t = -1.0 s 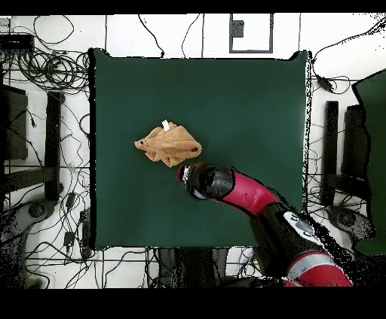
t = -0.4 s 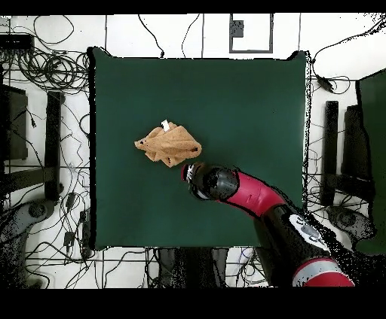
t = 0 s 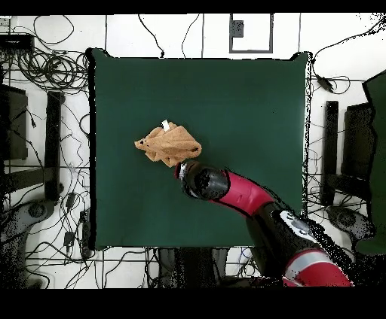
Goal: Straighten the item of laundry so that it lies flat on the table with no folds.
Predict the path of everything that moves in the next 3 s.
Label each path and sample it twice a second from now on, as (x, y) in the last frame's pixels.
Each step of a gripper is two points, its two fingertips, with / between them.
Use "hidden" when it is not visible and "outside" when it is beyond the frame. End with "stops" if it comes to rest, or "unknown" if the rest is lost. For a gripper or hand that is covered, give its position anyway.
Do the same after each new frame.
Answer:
tan towel: (169, 144) (169, 144) (169, 144) (169, 143) (175, 136) (182, 129) (188, 123)
gripper: (181, 167)/(191, 169) (161, 168)/(171, 170) (157, 168)/(168, 170) (154, 159)/(164, 162) (162, 144)/(173, 147) (173, 129)/(184, 133) (186, 116)/(197, 121)

